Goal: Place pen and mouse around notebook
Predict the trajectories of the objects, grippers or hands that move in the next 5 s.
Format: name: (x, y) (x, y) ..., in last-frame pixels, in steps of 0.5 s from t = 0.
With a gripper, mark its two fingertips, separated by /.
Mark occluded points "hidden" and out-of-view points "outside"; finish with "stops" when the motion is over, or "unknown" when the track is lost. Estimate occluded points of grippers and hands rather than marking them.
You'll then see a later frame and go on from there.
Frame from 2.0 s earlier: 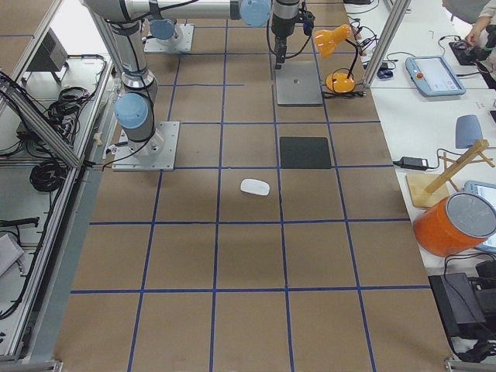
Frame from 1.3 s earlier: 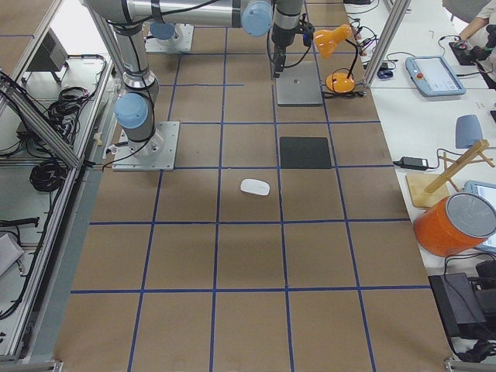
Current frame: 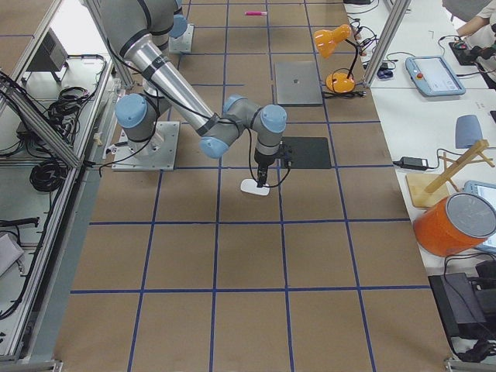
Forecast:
white computer mouse: (255, 187) (255, 187) (255, 186) (256, 186) (273, 170) (293, 153) (301, 148) stops
right gripper: (260, 188)/(261, 181) (260, 190)/(261, 182) (260, 192)/(261, 183) (260, 194)/(261, 184) (279, 177)/(279, 169) (300, 159)/(300, 151) (310, 152)/(310, 143) (309, 144)/(309, 135) (295, 110)/(295, 103) (280, 76)/(280, 70) (278, 73)/(278, 67)

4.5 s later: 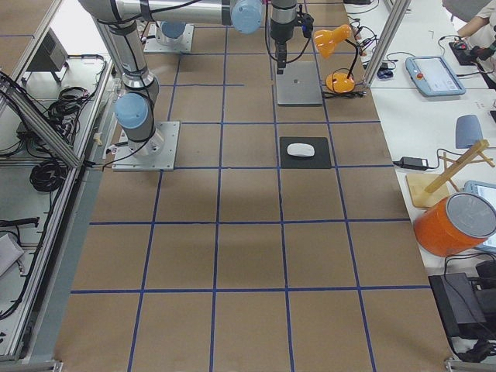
pink pen: hidden hidden hidden hidden (260, 69) (261, 77) (260, 80) stops
left gripper: outside outside outside outside (258, 67)/(263, 67) (259, 74)/(264, 74) (257, 78)/(264, 78) (255, 81)/(264, 81) (260, 70)/(269, 70) (264, 57)/(273, 57) (267, 50)/(276, 50)

